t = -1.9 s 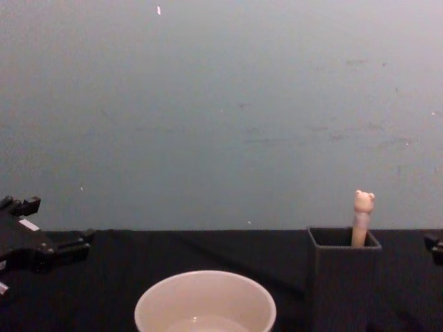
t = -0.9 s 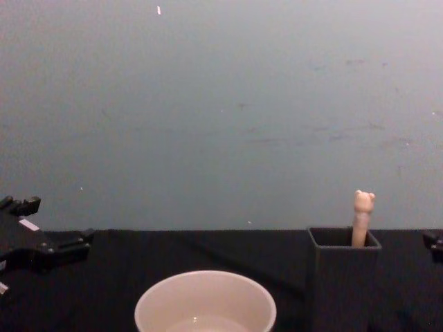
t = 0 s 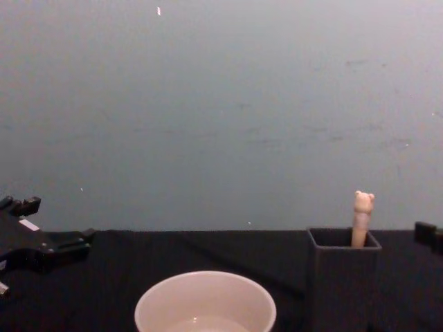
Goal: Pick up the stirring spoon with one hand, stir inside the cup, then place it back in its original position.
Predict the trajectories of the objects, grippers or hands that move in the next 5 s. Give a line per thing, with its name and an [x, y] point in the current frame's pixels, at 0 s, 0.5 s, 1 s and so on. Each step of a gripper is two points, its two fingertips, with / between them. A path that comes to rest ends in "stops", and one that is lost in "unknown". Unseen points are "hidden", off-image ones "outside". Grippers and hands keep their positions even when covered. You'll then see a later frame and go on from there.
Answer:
metal spoon with bear-shaped handle: [356, 259] [356, 259] [356, 259] [356, 259] [356, 259] [356, 259] [357, 258] [358, 258] [359, 258] [357, 254] [360, 223]
robot's right gripper: [420, 232]/outside [364, 226]/[406, 212] [345, 215]/[387, 203] [335, 212]/[377, 200] [334, 211]/[376, 199] [336, 211]/[378, 200] [338, 209]/[373, 200] [348, 207]/[365, 202] [353, 206]/[363, 204] [352, 204]/[362, 201] [360, 165]/[369, 163]

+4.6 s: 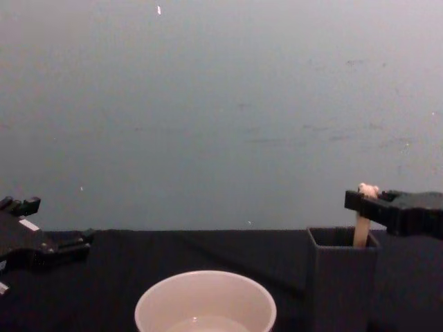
metal spoon with bear-shaped handle: [356, 253] [361, 215] [334, 196] [307, 176] [276, 187] [248, 236] [225, 265] [207, 265] [230, 263] [234, 285] [216, 287]
robot's right gripper: [353, 199]/[362, 196] [364, 152]/[373, 151] [383, 74]/[392, 75] [338, 75]/[346, 77] [276, 122]/[284, 121] [241, 174]/[250, 169] [203, 211]/[212, 204] [188, 212]/[197, 206] [213, 203]/[222, 197] [221, 227]/[230, 219] [193, 234]/[201, 224]

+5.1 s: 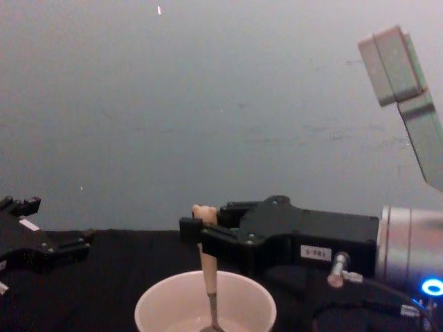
metal spoon with bear-shaped handle: [211, 286] [218, 273] [226, 259] [208, 274] [189, 286] [196, 268] [233, 269] [211, 290] [191, 289] [200, 273] [228, 271]
robot's right gripper: [188, 227]/[197, 218] [176, 213]/[186, 205] [207, 205]/[216, 198] [205, 220]/[214, 212] [167, 222]/[177, 214] [176, 212]/[185, 206] [214, 212]/[223, 206] [203, 227]/[212, 220] [169, 228]/[179, 222] [185, 213]/[195, 208] [217, 213]/[226, 208]

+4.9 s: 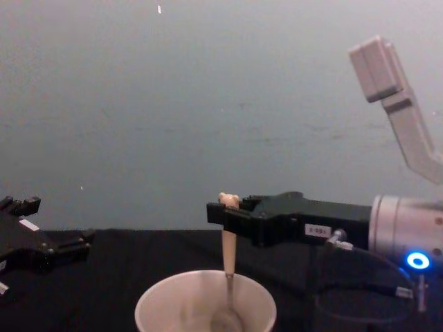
metal spoon with bear-shaped handle: [228, 268] [226, 283] [226, 273] [245, 236] [286, 173] [332, 156] [362, 160] [365, 193] [361, 224] [357, 255] [357, 257]
robot's right gripper: [214, 212]/[223, 207] [212, 220]/[221, 214] [214, 208]/[223, 204] [240, 169]/[248, 168] [297, 99]/[305, 101] [359, 68]/[367, 72] [378, 92]/[386, 96] [373, 134]/[381, 136] [363, 177]/[371, 178] [358, 200]/[367, 201] [358, 204]/[367, 205]

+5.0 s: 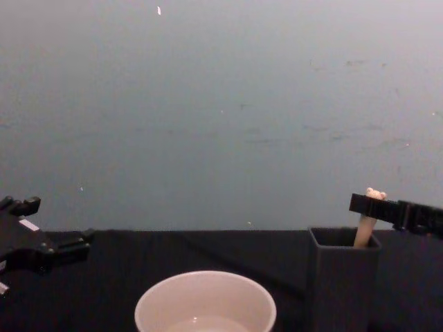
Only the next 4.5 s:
robot's right gripper: [358, 204]/[367, 205] [355, 203]/[368, 204] [344, 201]/[376, 204] [341, 183]/[381, 184] [395, 134]/outside [410, 219]/outside [412, 226]/outside stops

